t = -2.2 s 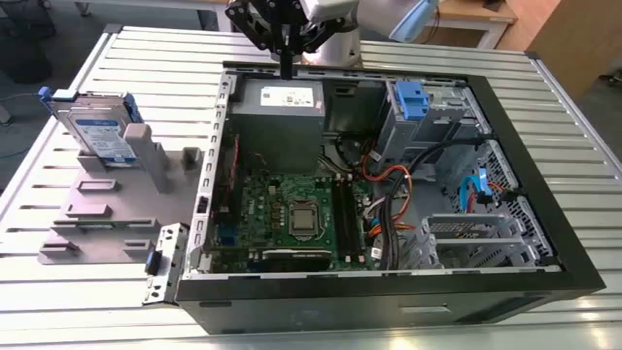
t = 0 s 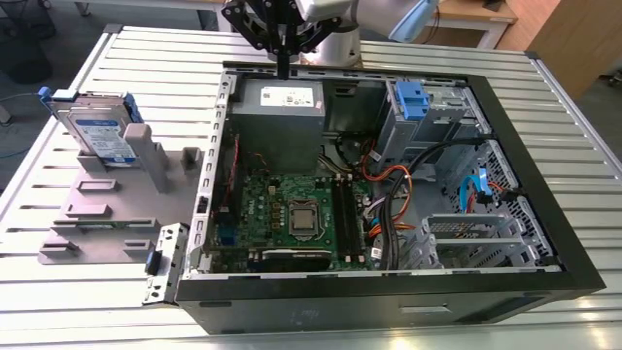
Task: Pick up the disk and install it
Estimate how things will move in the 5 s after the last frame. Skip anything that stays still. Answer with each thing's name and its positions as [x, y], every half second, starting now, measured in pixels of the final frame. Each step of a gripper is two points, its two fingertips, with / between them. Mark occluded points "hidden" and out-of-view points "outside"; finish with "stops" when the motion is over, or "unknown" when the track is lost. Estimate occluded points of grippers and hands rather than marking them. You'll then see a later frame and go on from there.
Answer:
gripper: [286, 78]/[286, 78] [282, 78]/[281, 78] [276, 78]/[276, 78] [270, 78]/[270, 78] [264, 78]/[264, 78] [257, 77]/[256, 77] [249, 77]/[249, 77] [245, 77]/[245, 77] stops

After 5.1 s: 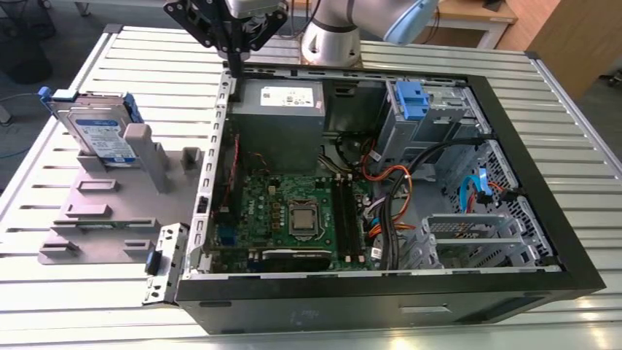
gripper: [242, 77]/[241, 77] [239, 77]/[238, 77] [236, 77]/[235, 77] [233, 77]/[233, 77] [232, 77]/[231, 77] [231, 77]/[231, 77] [228, 77]/[227, 76] stops

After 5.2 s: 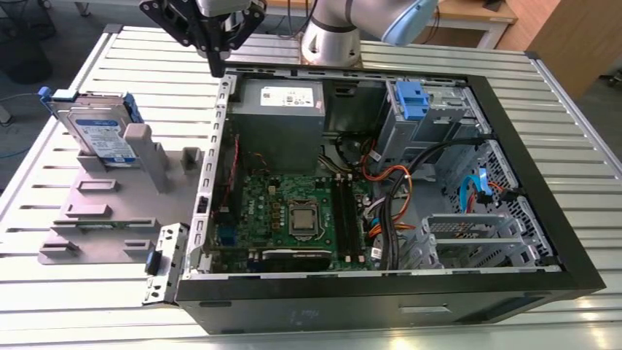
gripper: [223, 76]/[223, 76] [222, 76]/[221, 76] [220, 76]/[220, 76] [218, 76]/[218, 76] [216, 76]/[216, 76] [214, 76]/[214, 76] [213, 76]/[212, 76] [211, 76]/[210, 76] stops

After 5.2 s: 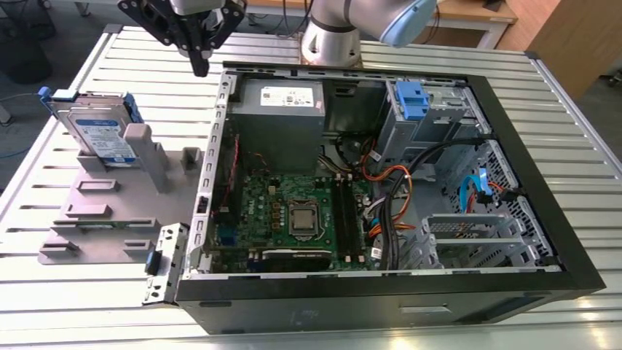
gripper: [207, 76]/[206, 76] [205, 76]/[205, 76] [204, 76]/[204, 76] [203, 76]/[203, 76] [203, 76]/[202, 76] [202, 76]/[201, 76] [201, 76]/[200, 76] [200, 76]/[200, 76] [194, 76]/[194, 75] stops

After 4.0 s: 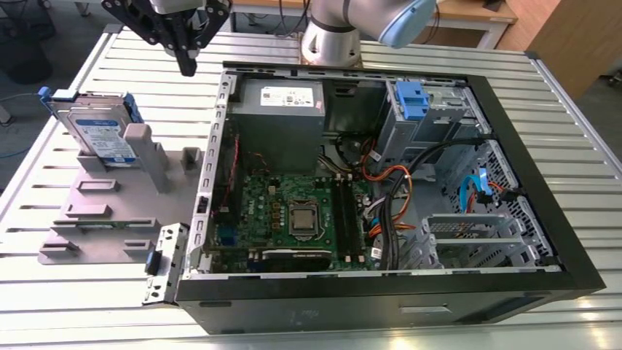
gripper: [194, 76]/[194, 75] [194, 76]/[194, 75] [193, 76]/[193, 75] [187, 76]/[186, 75] [178, 75]/[177, 75] [170, 75]/[169, 75] [163, 75]/[163, 75] [158, 75]/[158, 75] [154, 75]/[153, 75] [150, 74]/[150, 74] [147, 74]/[147, 74]

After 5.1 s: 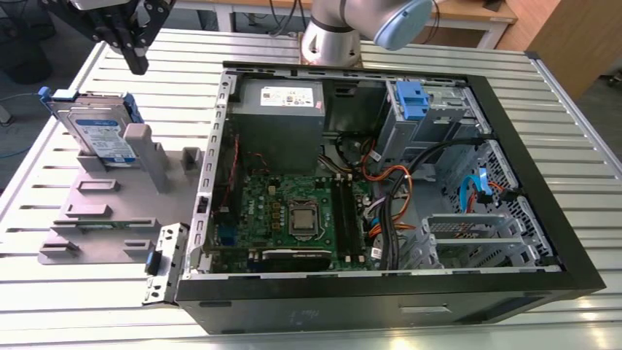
gripper: [146, 74]/[146, 74] [143, 74]/[143, 74] [140, 74]/[140, 74] [139, 74]/[138, 74] [136, 74]/[135, 74] [129, 74]/[129, 74] [122, 74]/[122, 74] [116, 74]/[115, 74] [110, 73]/[110, 73] [106, 73]/[105, 73] [102, 73]/[102, 73]

